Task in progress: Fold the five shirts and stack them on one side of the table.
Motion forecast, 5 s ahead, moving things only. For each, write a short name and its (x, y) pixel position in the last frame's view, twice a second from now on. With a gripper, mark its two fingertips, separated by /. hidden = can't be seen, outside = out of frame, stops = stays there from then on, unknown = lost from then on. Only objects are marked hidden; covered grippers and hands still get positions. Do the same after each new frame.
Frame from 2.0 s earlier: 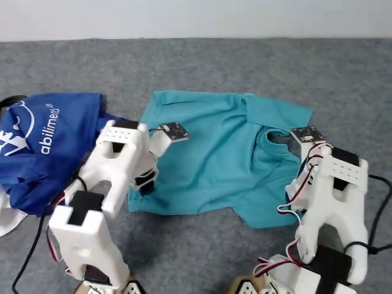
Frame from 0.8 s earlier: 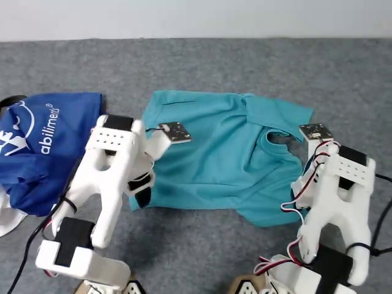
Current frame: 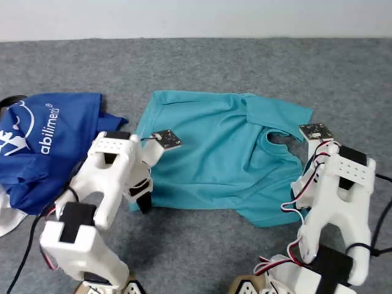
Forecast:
teal t-shirt: (221, 154) (227, 137) (233, 120) (228, 98) (240, 115) (246, 184) (252, 162) (254, 140) (253, 123) (251, 137) (255, 151)
left gripper: (146, 213)/(141, 207) (138, 160)/(134, 158) (130, 108)/(126, 109) (119, 51)/(114, 54) (87, 47)/(81, 43) (92, 101)/(83, 86) (142, 93)/(136, 88) (174, 77)/(169, 79) (175, 64)/(170, 66) (171, 75)/(166, 76) (166, 115)/(161, 115)
right gripper: (294, 200)/(298, 202) (313, 165)/(318, 168) (333, 131)/(337, 134) (364, 70)/(369, 73) (388, 80)/(391, 86) outside outside (349, 51)/(353, 54) (336, 37)/(341, 40) (329, 75)/(333, 79) (336, 113)/(340, 116)

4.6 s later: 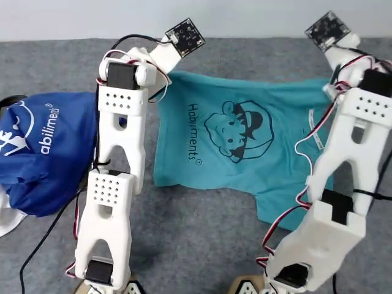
teal t-shirt: (251, 141) (256, 154) (260, 164) stops
left gripper: (170, 78)/(165, 80) (164, 124)/(160, 124) (161, 162)/(156, 159) (167, 171)/(158, 162) (172, 160)/(162, 151) (172, 143)/(164, 141) (165, 133)/(160, 133) (176, 126)/(170, 126) (216, 142)/(208, 142) (248, 178)/(240, 179) (280, 215)/(272, 216)
right gripper: (328, 86)/(332, 89) (338, 120)/(342, 123) (344, 152)/(350, 154) (339, 176)/(346, 174) (336, 173)/(345, 173) (313, 151)/(319, 154) (311, 146)/(316, 150) (325, 143)/(330, 147) (329, 131)/(335, 135) (318, 126)/(324, 130) (307, 120)/(313, 125)

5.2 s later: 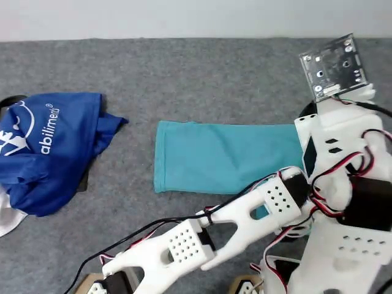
teal t-shirt: (258, 166) (258, 166) (255, 164) (249, 159) (249, 159) (251, 160) (254, 164) stops
left gripper: (293, 229)/(284, 230) (292, 227)/(287, 229) (293, 211)/(288, 214) (276, 177)/(271, 179) (257, 170)/(253, 172) (282, 192)/(276, 194) (295, 208)/(288, 213) (293, 205)/(286, 210) (291, 201)/(283, 206) (288, 200)/(281, 205) (285, 201)/(278, 205)
right gripper: (303, 118)/(309, 123) (302, 121)/(308, 126) (302, 121)/(308, 126) (299, 124)/(305, 129) (299, 124)/(305, 129) (299, 124)/(305, 129) (299, 124)/(305, 129) (298, 126)/(304, 131) stops

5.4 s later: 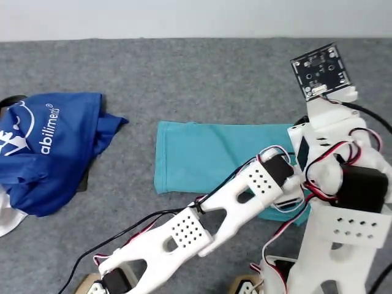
left gripper: (282, 202)/(276, 205) (287, 204)/(280, 208) (275, 188)/(270, 191) (264, 172)/(259, 174) (275, 180)/(270, 183) (290, 209)/(283, 213) (292, 212)/(286, 216) (292, 208)/(286, 212) (292, 204)/(287, 207) (288, 193)/(283, 196) (285, 182)/(280, 184)

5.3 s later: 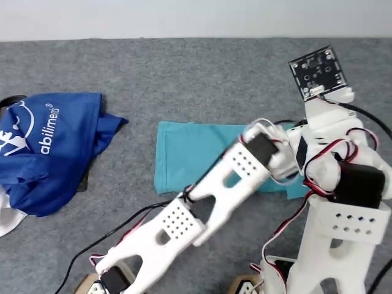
teal t-shirt: (247, 159) (247, 159) (246, 158) (246, 158) (246, 158) (246, 158) (246, 158) (246, 158) (215, 153) (222, 153) (236, 153)
left gripper: (283, 175)/(278, 178) (291, 197)/(285, 201) (292, 182)/(286, 185) (284, 170)/(276, 172) (238, 158)/(228, 156) (184, 146)/(172, 138) (177, 159)/(149, 152) (176, 168)/(171, 165) (137, 147)/(133, 146) (167, 130)/(162, 129) (221, 144)/(216, 144)
right gripper: (295, 127)/(301, 132) (295, 126)/(301, 131) (295, 126)/(301, 131) (295, 126)/(301, 131) (302, 134)/(308, 138) (311, 143)/(317, 147) (313, 145)/(319, 149) stops

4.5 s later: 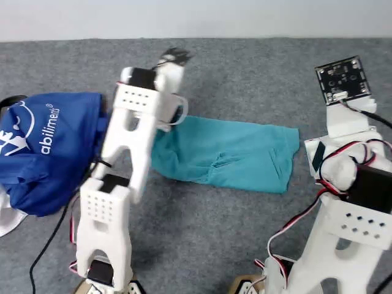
teal t-shirt: (222, 153) (236, 153) (243, 154) (247, 158) (247, 159) stops
left gripper: (167, 130)/(162, 129) (221, 144)/(216, 144) (247, 152)/(242, 152) (270, 164)/(263, 164) (249, 165)/(242, 166) (217, 163)/(210, 164) (216, 188)/(210, 189) (196, 166)/(188, 169) (147, 151)/(141, 154) stops
right gripper: (314, 145)/(320, 149) (315, 142)/(321, 146) (315, 142)/(321, 146) (315, 142)/(321, 146) (311, 141)/(317, 145) (306, 141)/(311, 145) (305, 141)/(310, 144) (299, 140)/(304, 144) (280, 139)/(285, 143) (274, 139)/(279, 142) (268, 138)/(273, 142)

